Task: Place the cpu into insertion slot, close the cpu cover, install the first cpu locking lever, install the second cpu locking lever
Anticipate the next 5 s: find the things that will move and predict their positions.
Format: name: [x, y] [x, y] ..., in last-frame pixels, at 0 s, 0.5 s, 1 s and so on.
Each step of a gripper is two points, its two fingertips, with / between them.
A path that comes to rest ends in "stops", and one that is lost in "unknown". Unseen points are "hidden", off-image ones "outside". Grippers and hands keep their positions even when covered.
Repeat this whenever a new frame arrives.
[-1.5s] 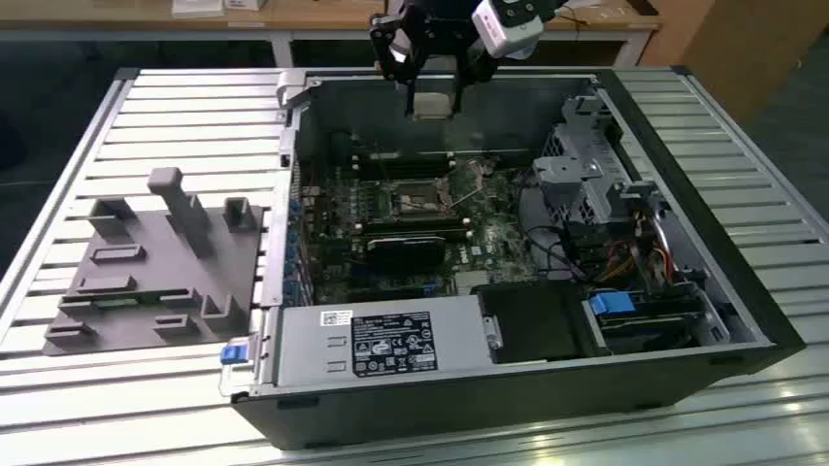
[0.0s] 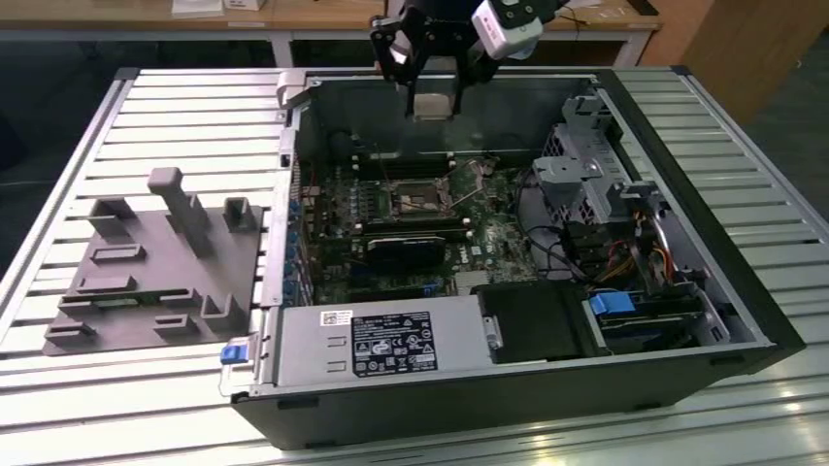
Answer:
silver square CPU: [433, 106] [432, 112] [431, 118] [431, 124] [430, 129] [430, 136] [429, 142] [428, 148] [427, 154] stops
gripper: [453, 110]/[414, 109] [453, 115]/[415, 115] [453, 121]/[415, 122] [451, 127]/[414, 128] [450, 133]/[413, 134] [448, 139]/[412, 140] [447, 145]/[412, 146] [446, 150]/[411, 151] [445, 155]/[411, 156] [445, 160]/[410, 161] [444, 163]/[410, 164]

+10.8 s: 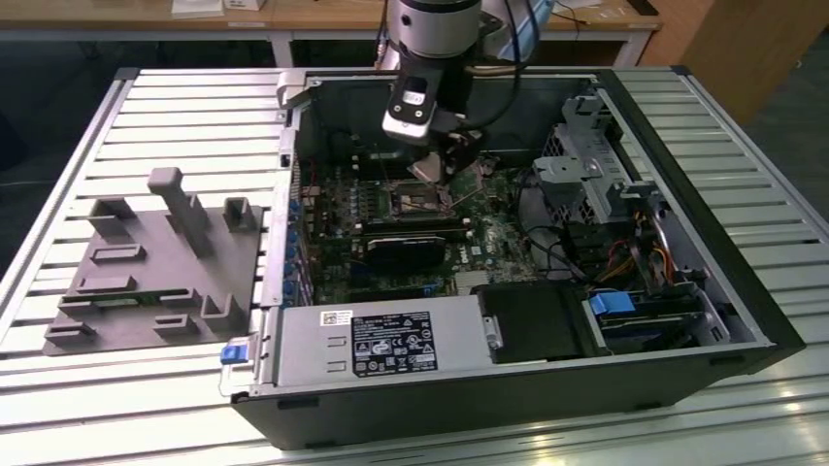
silver square CPU: [429, 170] [430, 170] [430, 170] [430, 171] [431, 172] [431, 174] [431, 177] [430, 180] [429, 184] stops
gripper: [447, 181]/[425, 162] [447, 183]/[427, 162] [446, 184]/[428, 163] [445, 186]/[430, 163] [443, 188]/[431, 165] [442, 190]/[432, 166] [441, 194]/[432, 170] [440, 197]/[431, 174] [438, 200]/[430, 177] stops

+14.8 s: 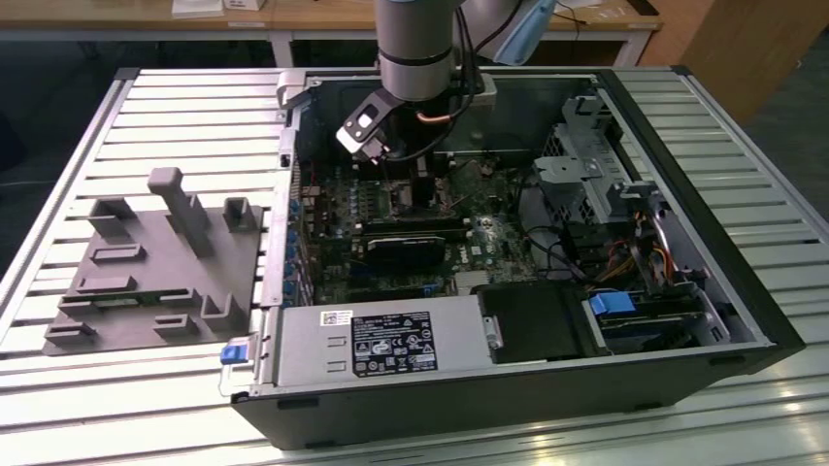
gripper: [422, 208]/[419, 181] [422, 208]/[419, 181] [422, 207]/[420, 183] [421, 202]/[420, 190] [421, 197]/[421, 194] [421, 196]/[421, 196] [421, 193]/[421, 193] [422, 187]/[422, 187] [422, 180]/[422, 180] [423, 172]/[423, 172] [424, 169]/[424, 169]

